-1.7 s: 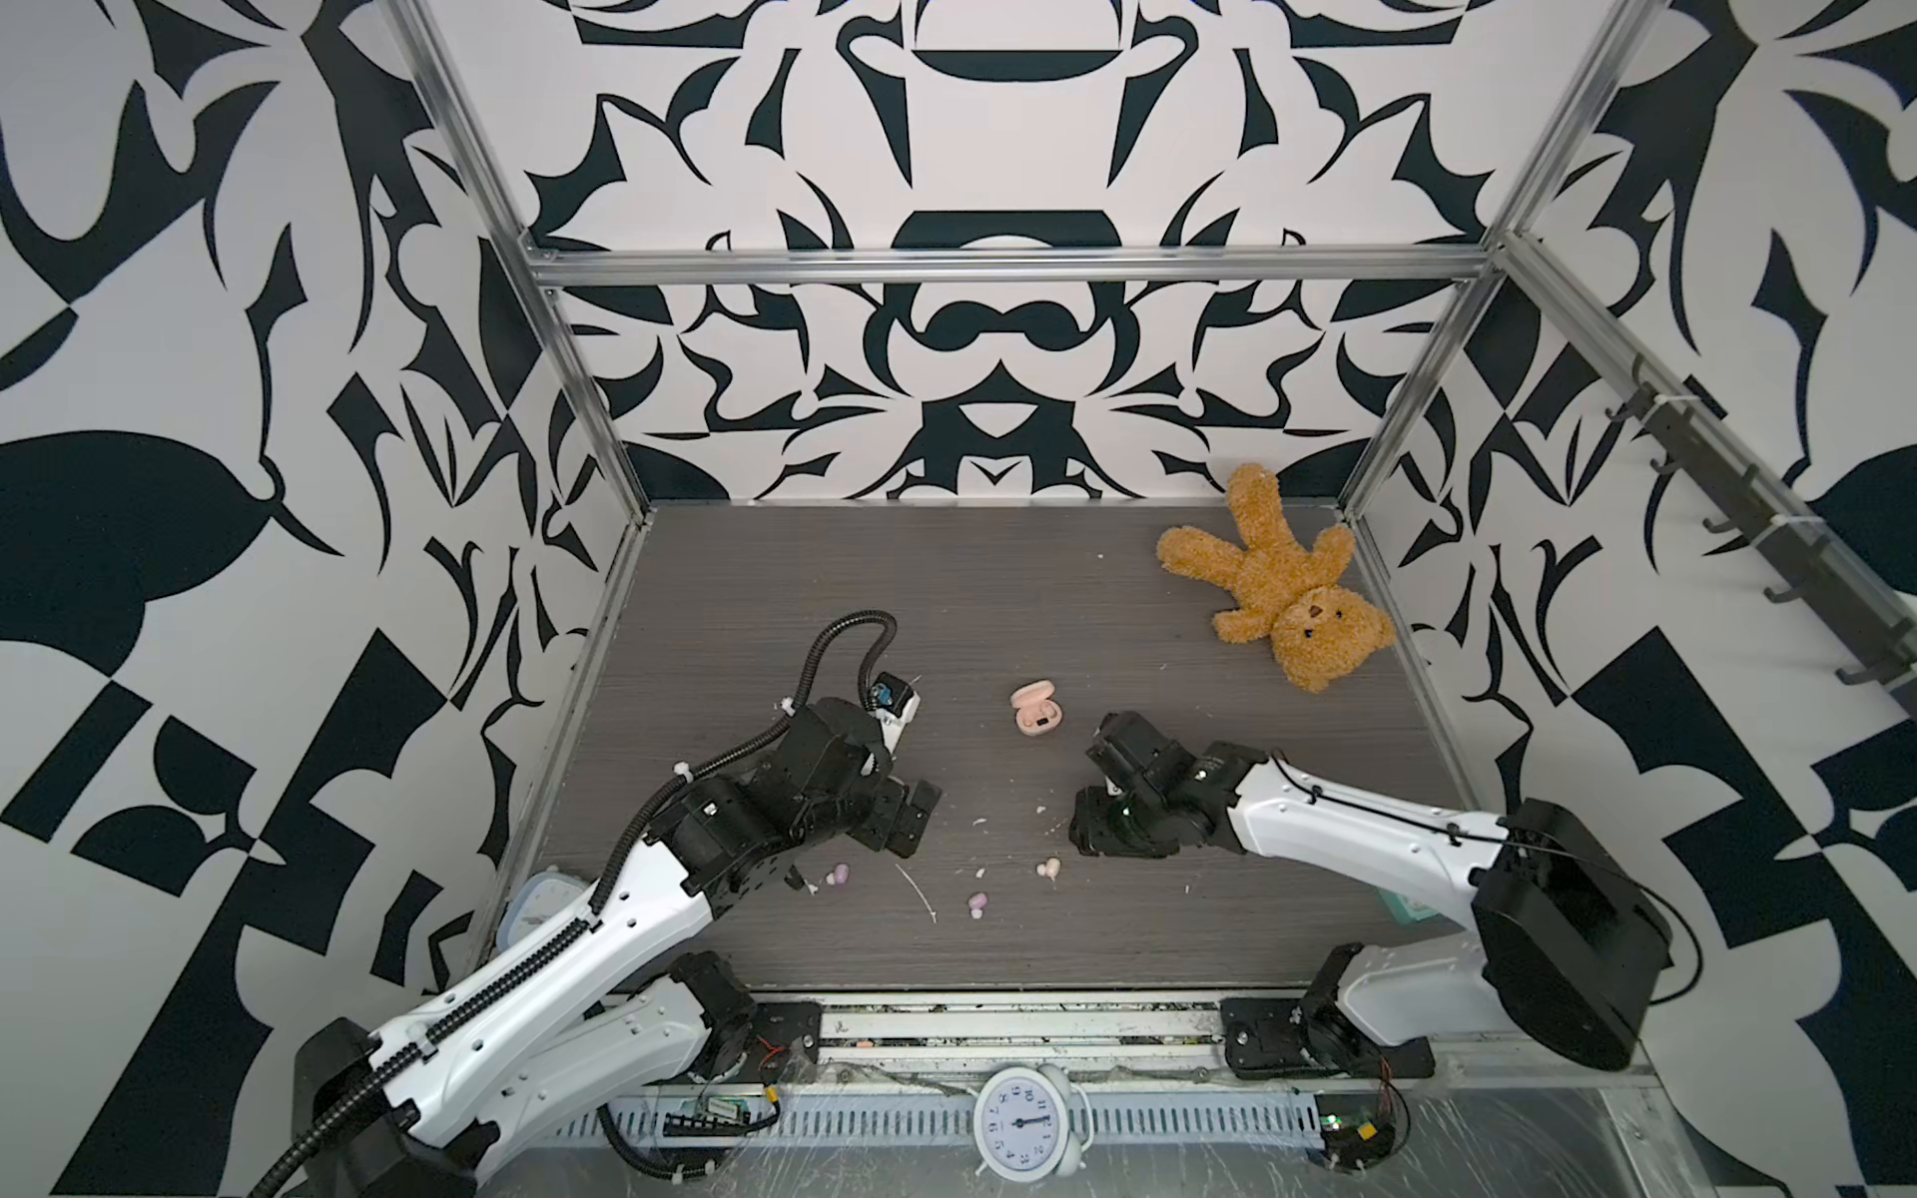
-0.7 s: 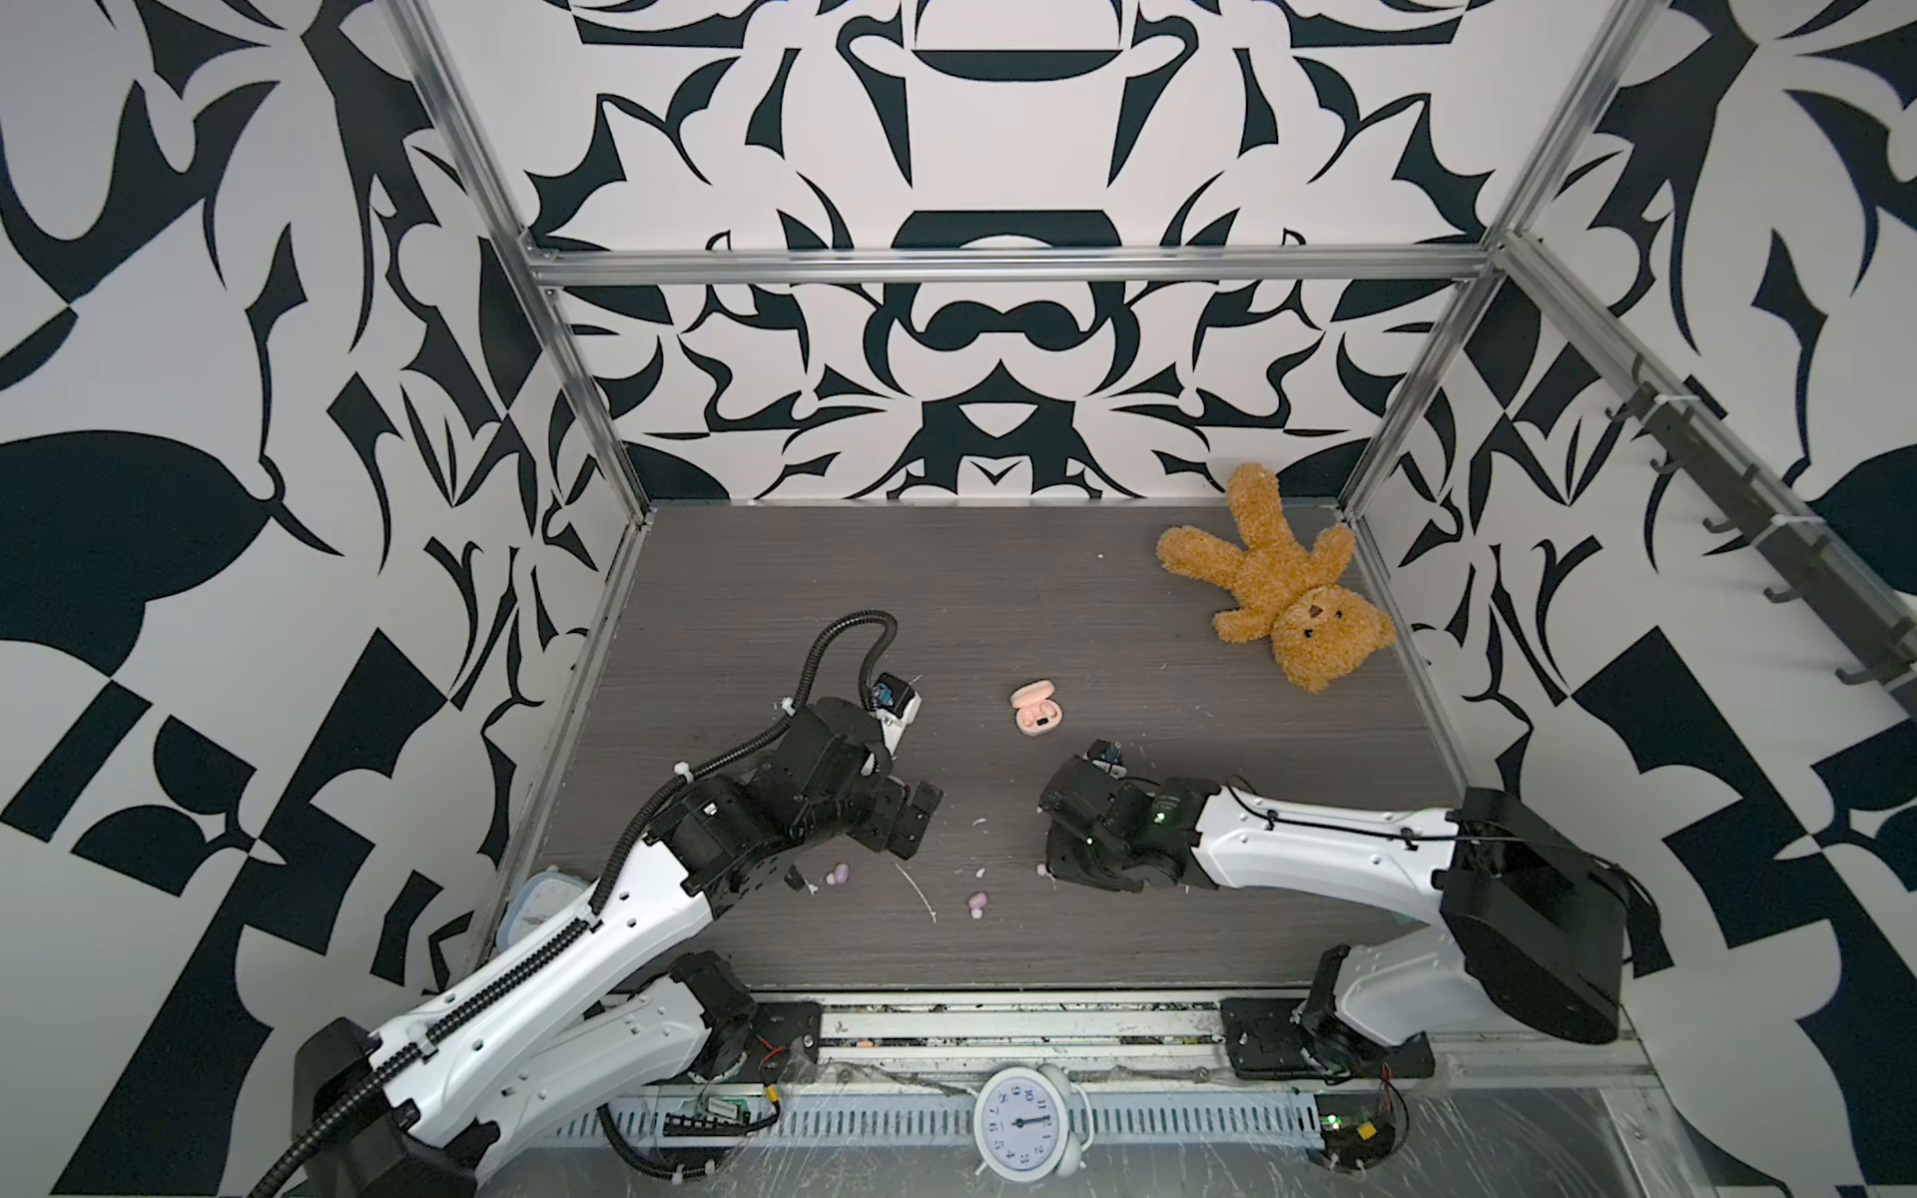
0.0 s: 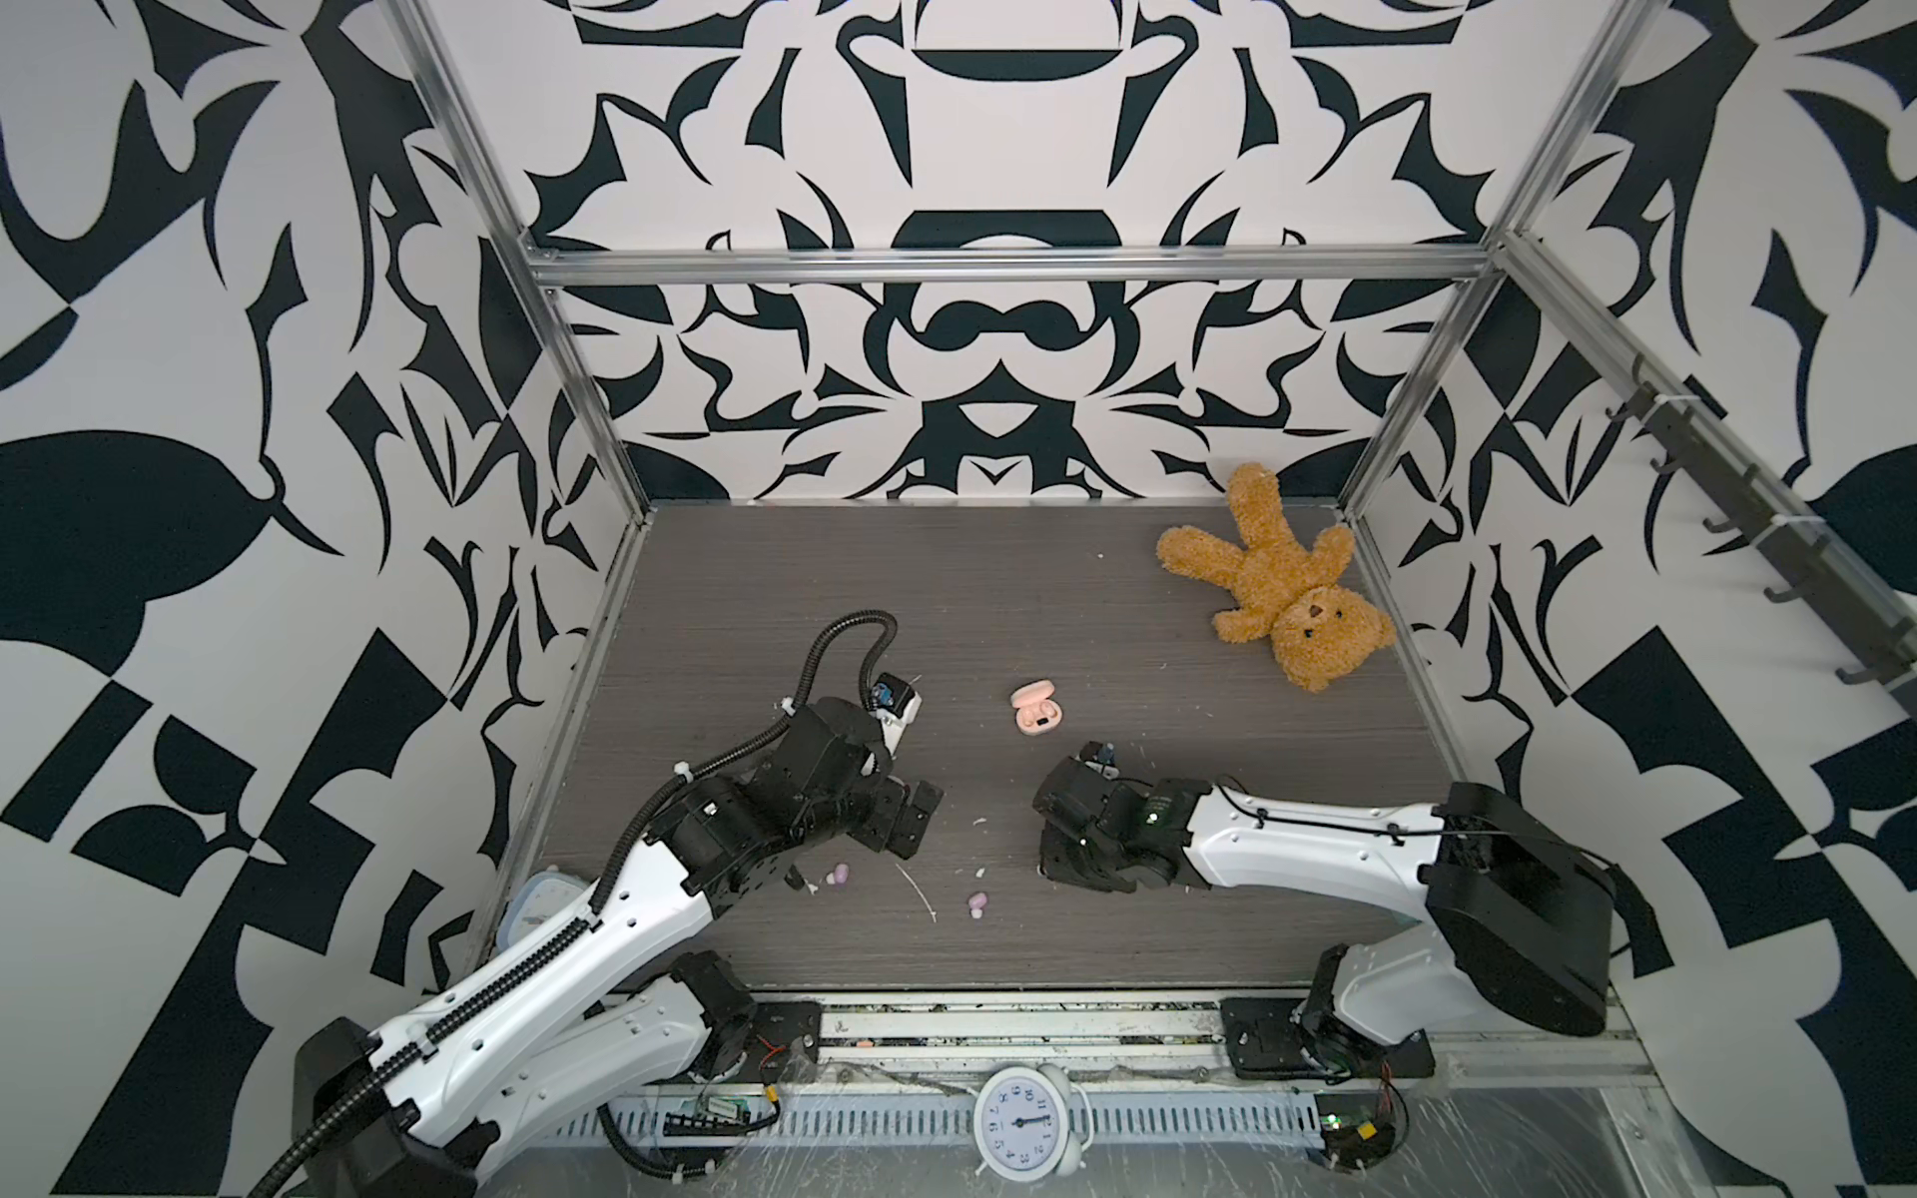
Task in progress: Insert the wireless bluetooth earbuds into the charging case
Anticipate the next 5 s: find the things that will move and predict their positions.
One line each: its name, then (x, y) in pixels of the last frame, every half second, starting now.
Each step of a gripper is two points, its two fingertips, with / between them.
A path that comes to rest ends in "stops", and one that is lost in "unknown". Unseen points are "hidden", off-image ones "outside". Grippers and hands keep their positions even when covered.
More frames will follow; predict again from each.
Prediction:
robot's right gripper: (1046, 858)/(1067, 863) (1048, 865)/(1066, 868) (1043, 863)/(1058, 866) (1039, 840)/(1051, 842) (1042, 742)/(1053, 744) (1026, 709)/(1037, 708) (1031, 706)/(1041, 704) (1029, 707)/(1039, 705) (1028, 709)/(1039, 707) (1022, 713)/(1039, 708) (1008, 705)/(1040, 700)

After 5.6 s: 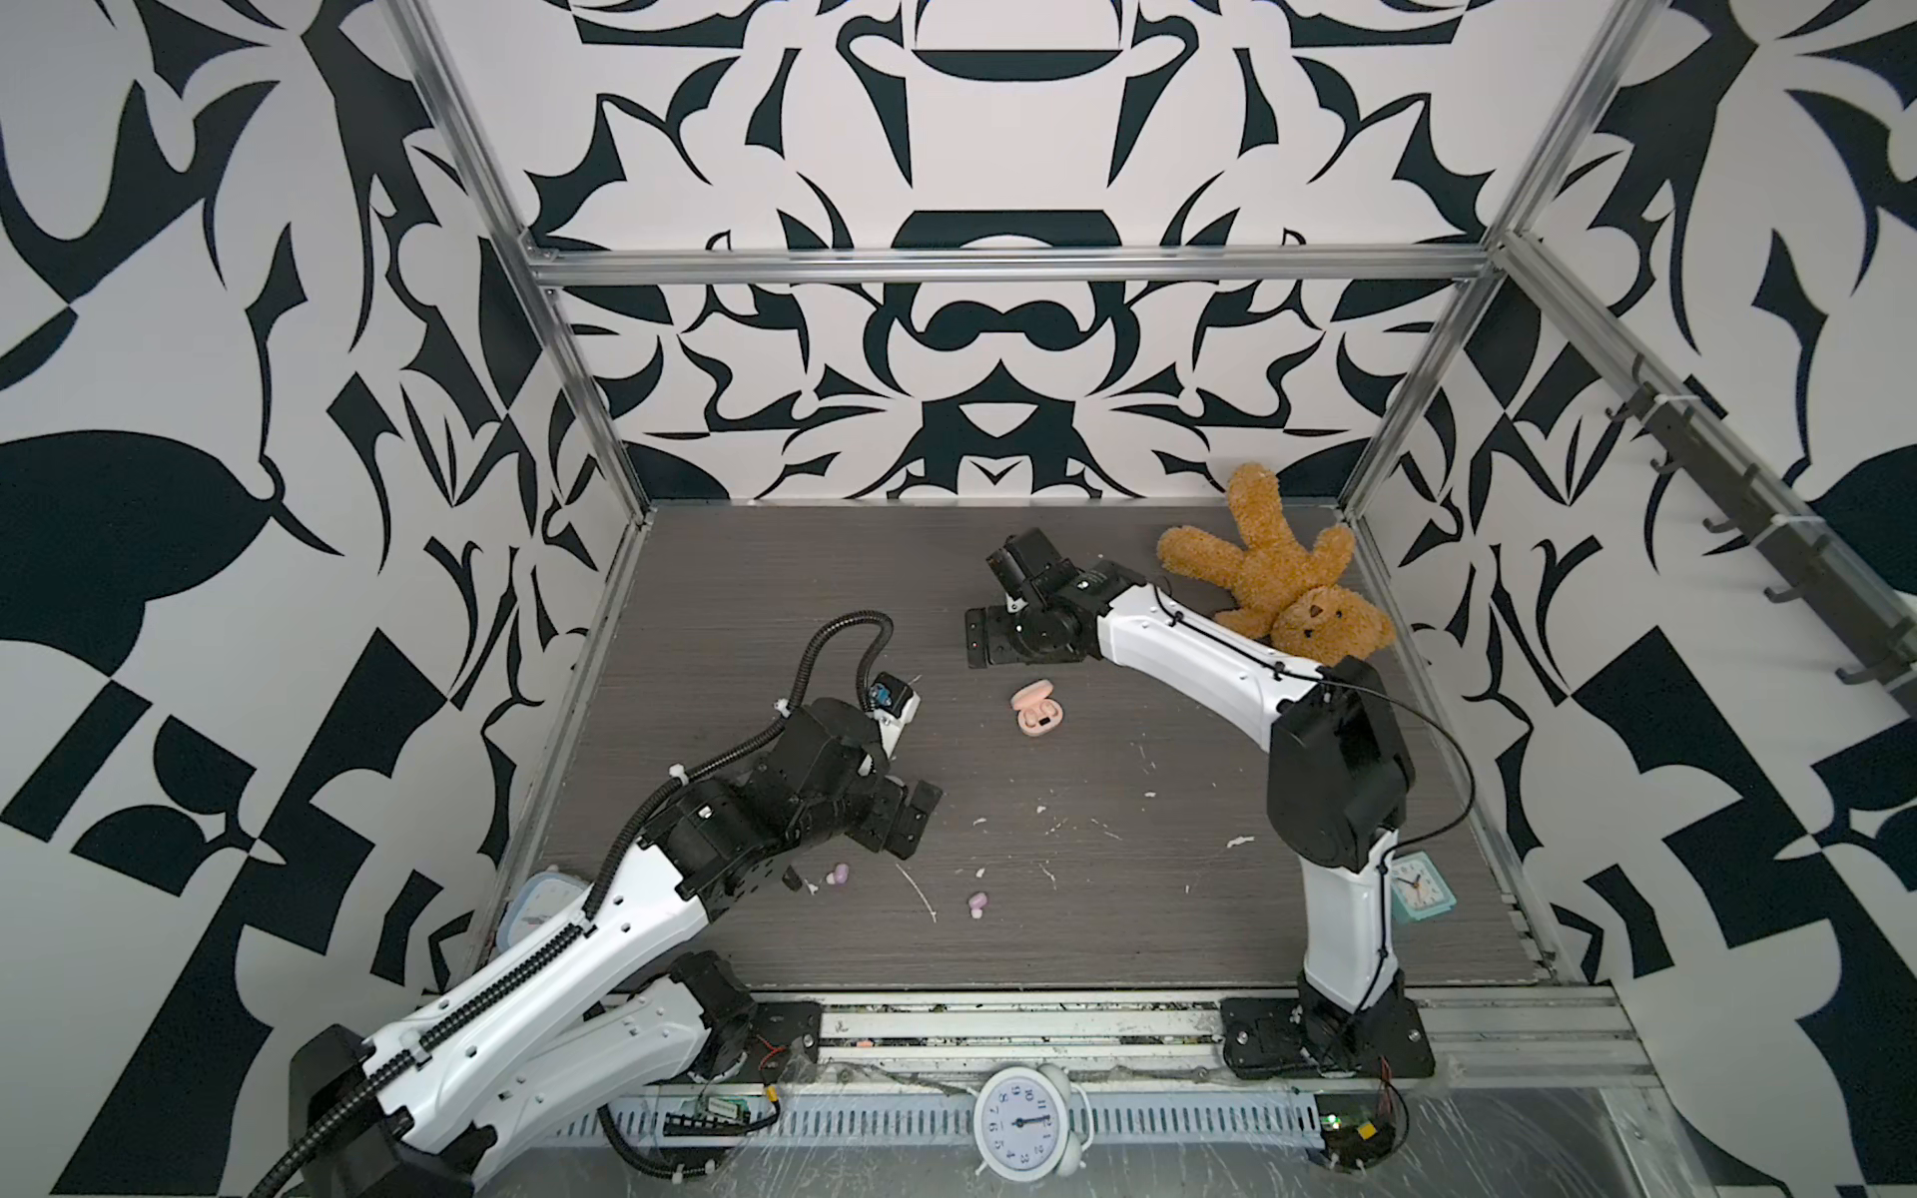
robot's right gripper: (968, 648)/(1036, 645) (954, 655)/(1020, 655) (960, 676)/(1027, 675) (970, 680)/(1038, 681) (974, 678)/(1042, 679) (955, 664)/(1023, 665) (955, 678)/(1022, 677) (970, 694)/(1037, 692) (991, 706)/(1060, 704) (992, 730)/(1059, 731) (975, 725)/(1038, 731)

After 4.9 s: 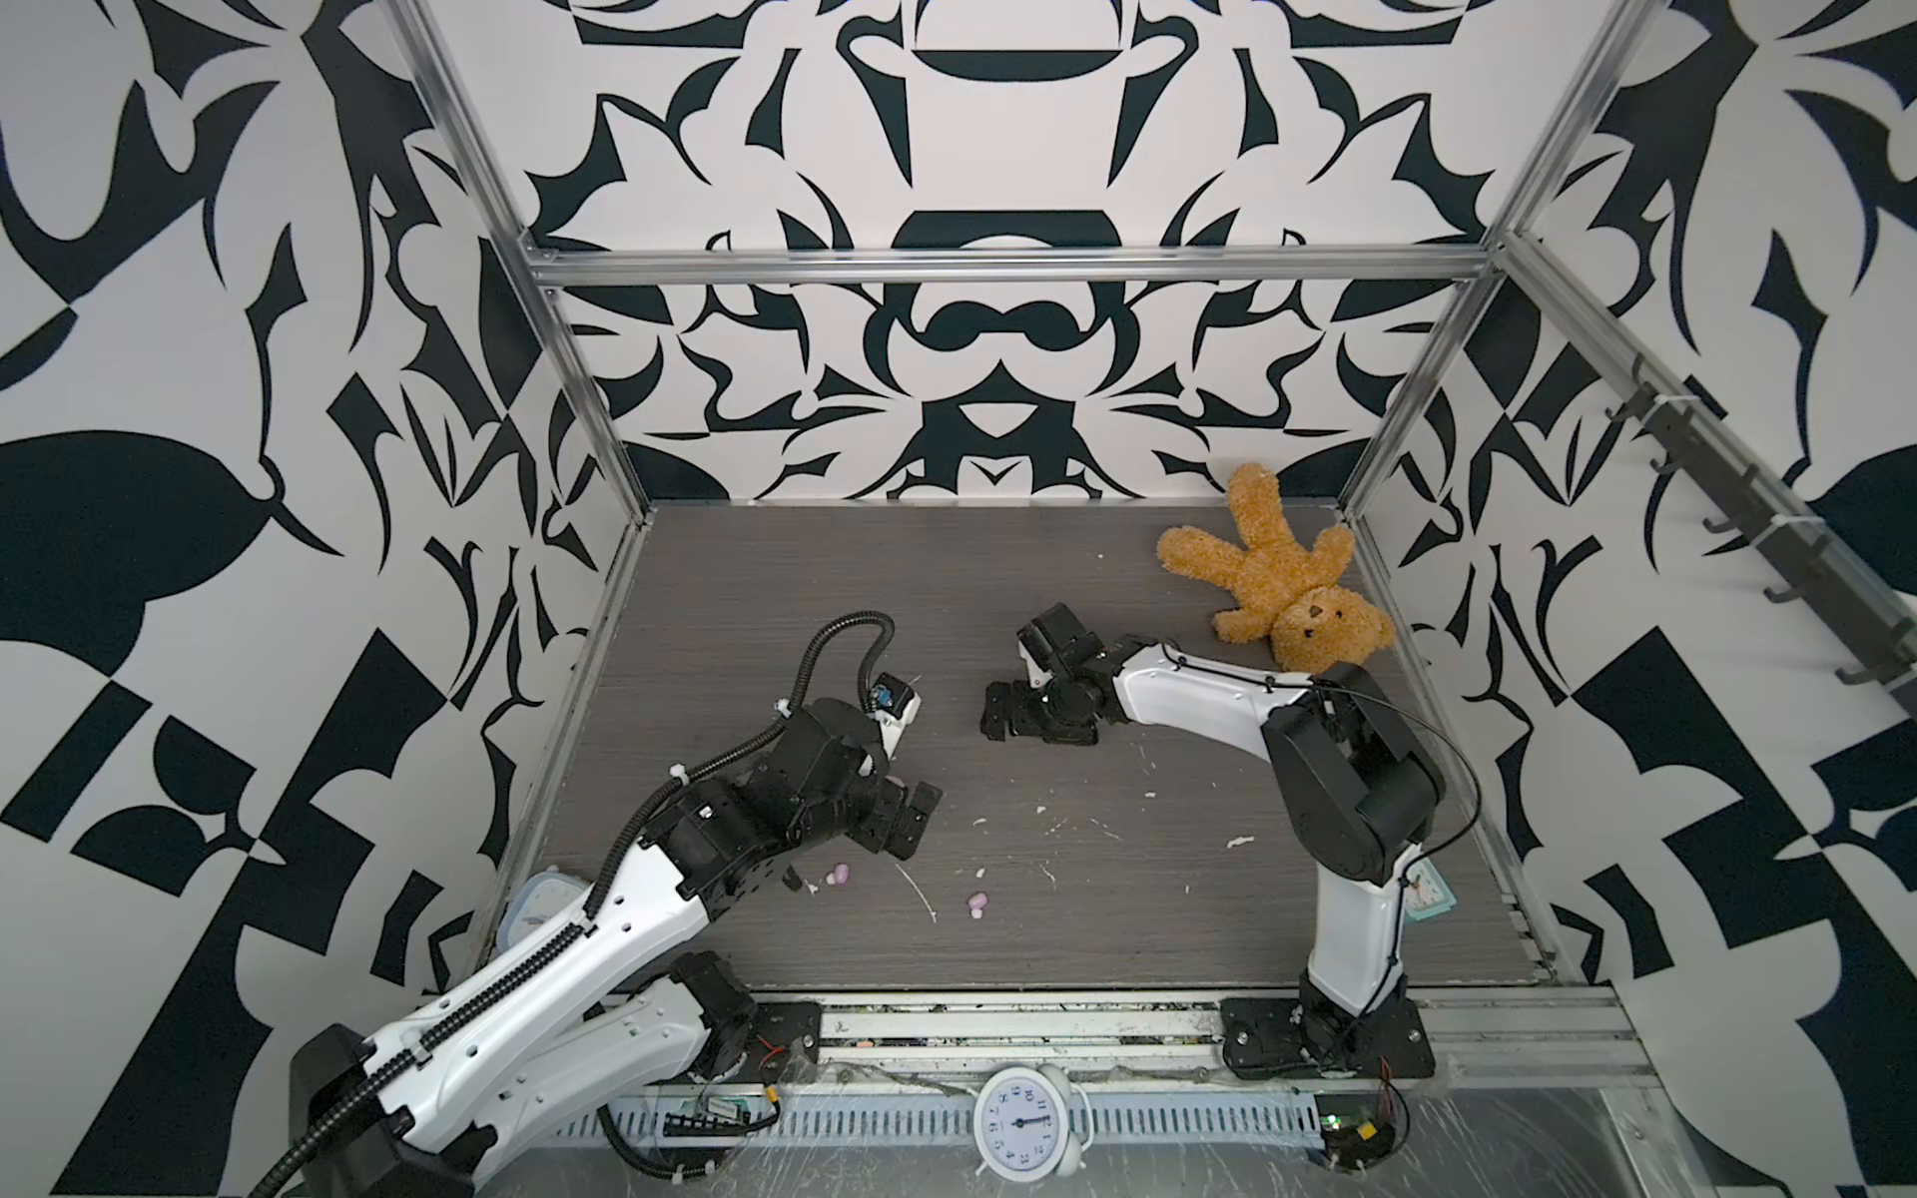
robot's left gripper: (865, 751)/(937, 796) (865, 751)/(937, 796) (846, 740)/(923, 781) (703, 728)/(801, 732) (674, 761)/(772, 756) (686, 758)/(782, 756) (693, 759)/(787, 758) (694, 758)/(789, 759) (694, 758)/(789, 759) (726, 756)/(818, 768) (799, 756)/(880, 791)
robot's right gripper: (982, 728)/(1047, 733) (949, 715)/(1010, 724) (938, 751)/(1011, 750) (914, 752)/(997, 758) (842, 781)/(922, 784) (852, 794)/(913, 799) (853, 793)/(904, 797) (854, 791)/(905, 794) (859, 795)/(906, 798) (875, 771)/(924, 768) (972, 734)/(1022, 731)

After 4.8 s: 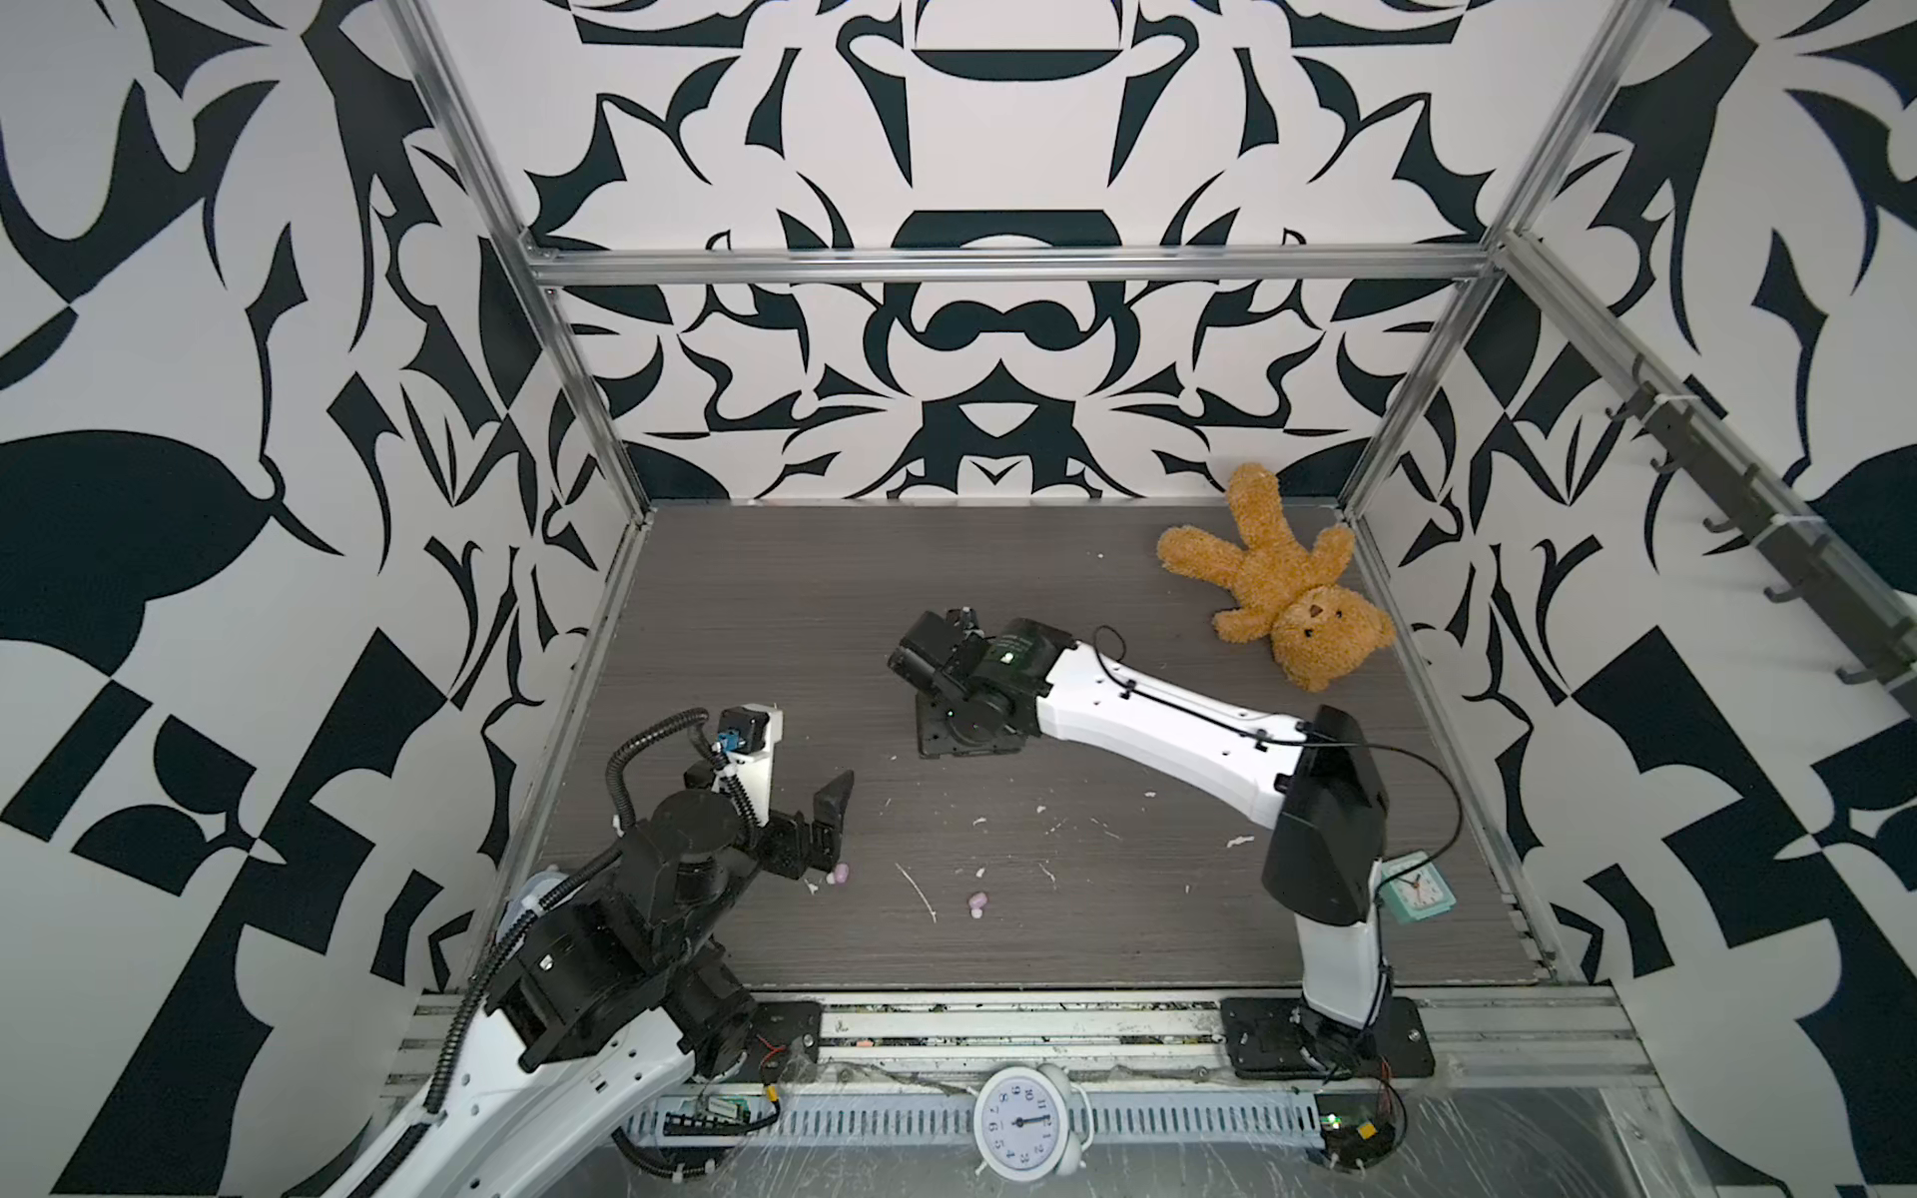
robot's left gripper: (765, 753)/(852, 777) (857, 764)/(923, 825) (910, 740)/(958, 818) (934, 733)/(980, 815) (942, 728)/(989, 811) (954, 746)/(993, 829) (947, 753)/(980, 820) stops
robot's right gripper: (931, 734)/(981, 732) (1011, 733)/(1060, 730) (997, 738)/(1039, 730) (970, 759)/(1004, 747) (955, 774)/(987, 763) (949, 788)/(980, 776) stops

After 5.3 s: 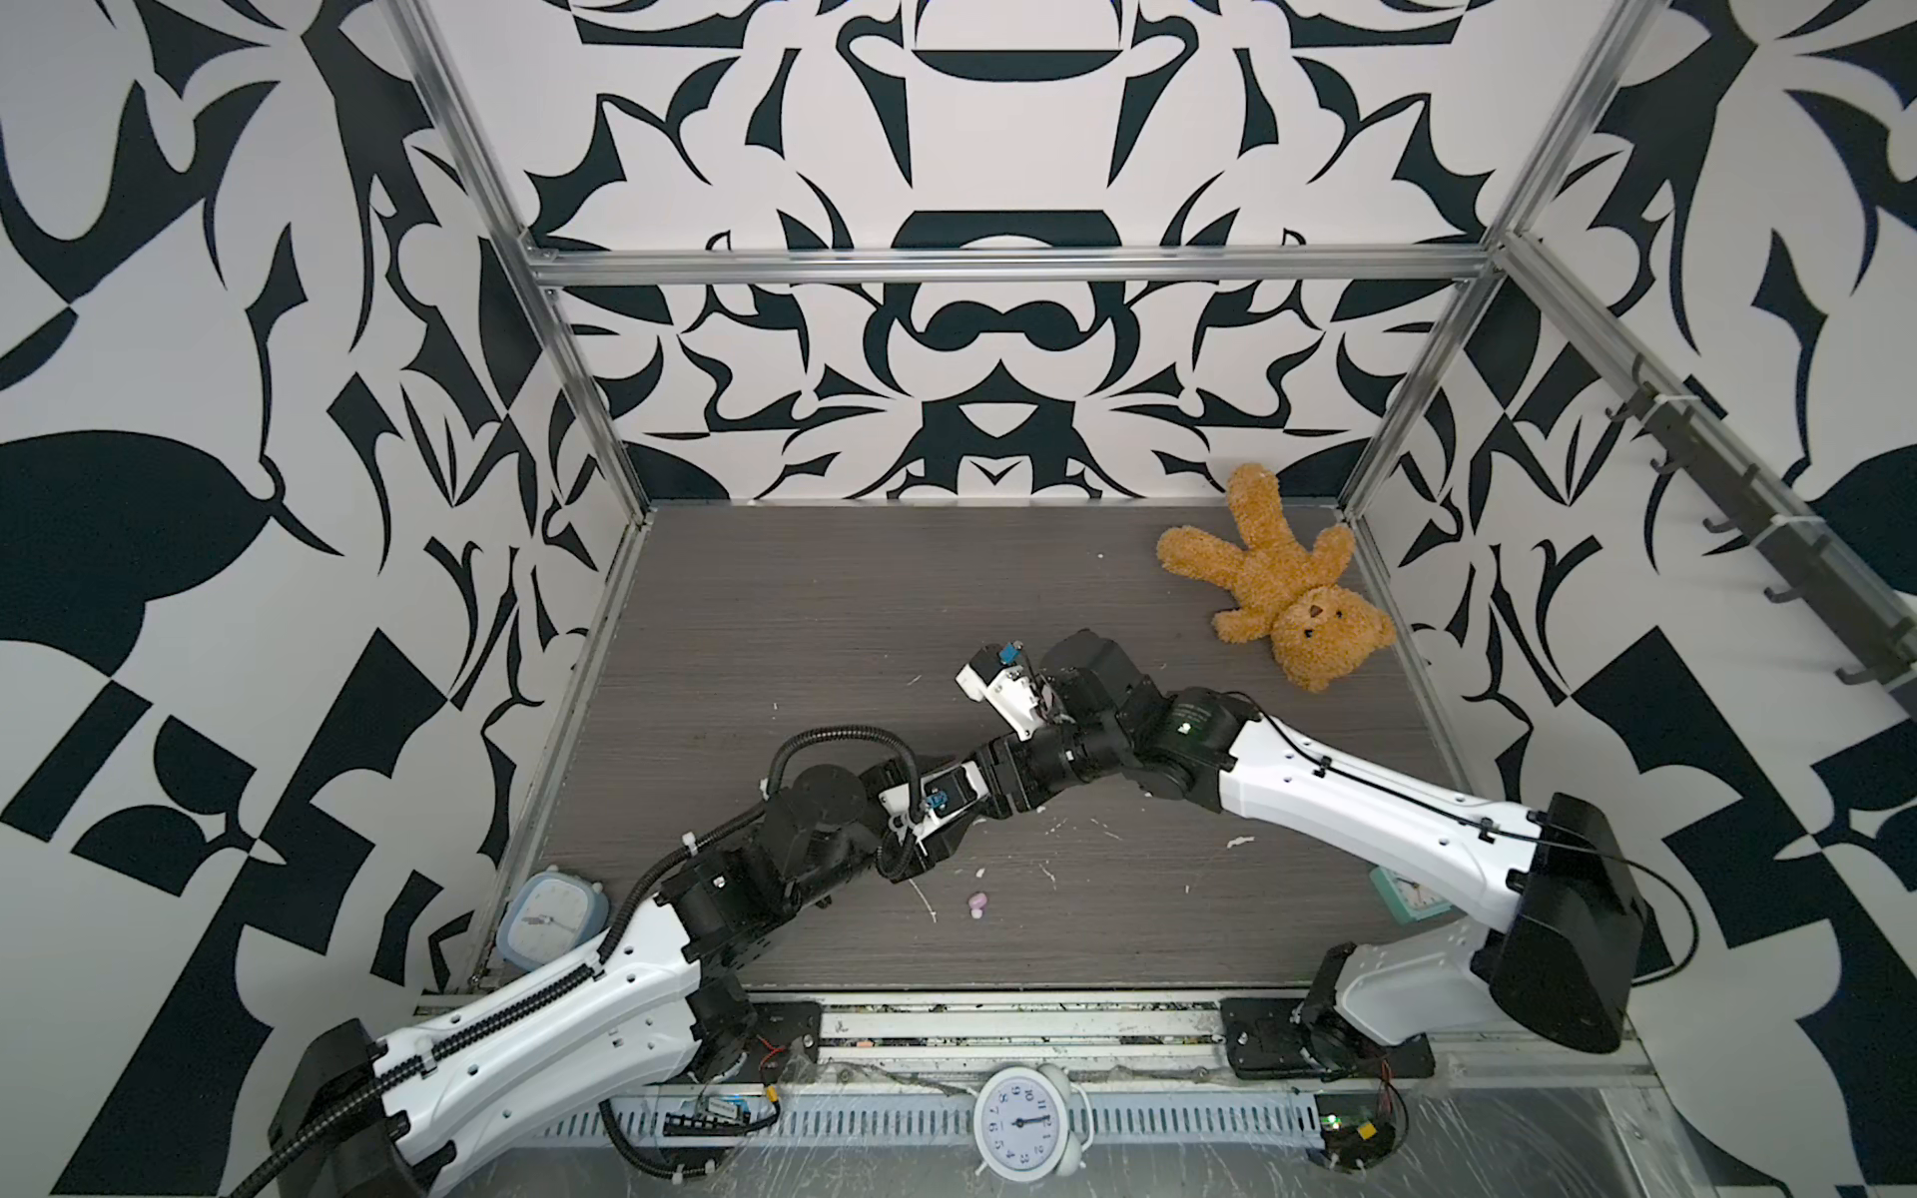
robot's left gripper: (954, 759)/(978, 809) (956, 762)/(976, 806) (958, 767)/(975, 804) (961, 780)/(978, 819) (963, 814)/(977, 855) (978, 847)/(985, 885) (983, 859)/(987, 897) (982, 856)/(987, 893) (981, 853)/(987, 890) (981, 854)/(987, 890) (986, 872)/(988, 909)
robot's right gripper: (939, 798)/(968, 784) (937, 803)/(967, 788) (936, 802)/(966, 788) (945, 795)/(987, 773) (1020, 815)/(1050, 752) (1006, 901)/(1018, 820) (997, 883)/(1015, 809) (996, 875)/(1017, 803) (996, 868)/(1017, 799) (998, 864)/(1018, 798) (994, 831)/(1018, 776)

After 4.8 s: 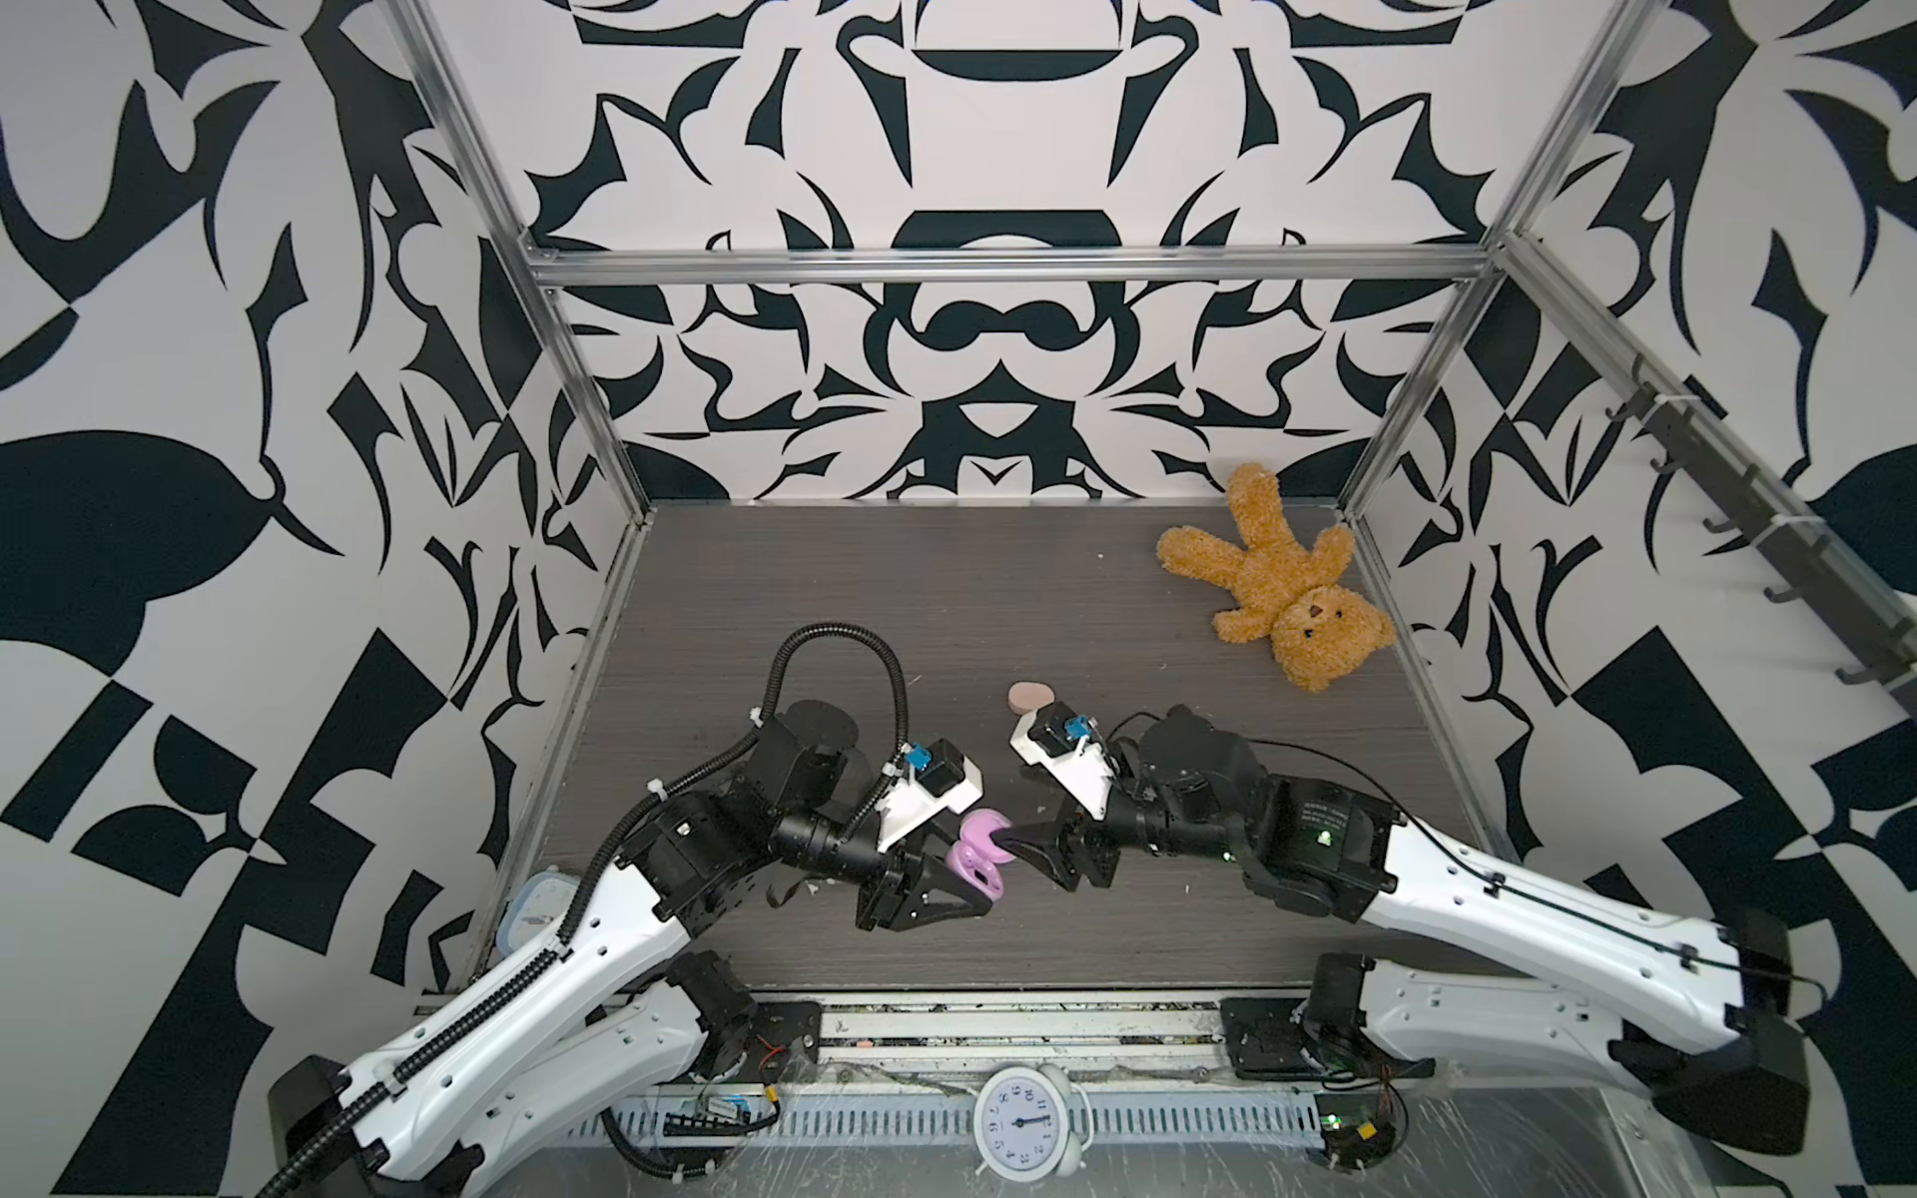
purple charging case: (979, 851) (978, 819) (977, 787) (977, 755) (929, 727) (937, 718) stops
robot's left gripper: (985, 872)/(987, 909) (985, 871)/(988, 908) (978, 843)/(987, 909) (896, 757)/(945, 845) (740, 713)/(834, 734) (706, 716)/(804, 727) (715, 714)/(813, 726) (714, 713)/(812, 725) (721, 713)/(818, 728) (764, 719)/(854, 744) (767, 713)/(858, 728)
robot's right gripper: (994, 831)/(1023, 771) (987, 831)/(995, 806) (988, 812)/(990, 805) (984, 738)/(988, 732) (934, 706)/(935, 700) (940, 698)/(940, 692) (944, 700)/(944, 694) (946, 702)/(947, 685) (943, 703)/(947, 671) (937, 672)/(974, 602) (951, 709)/(1016, 676)

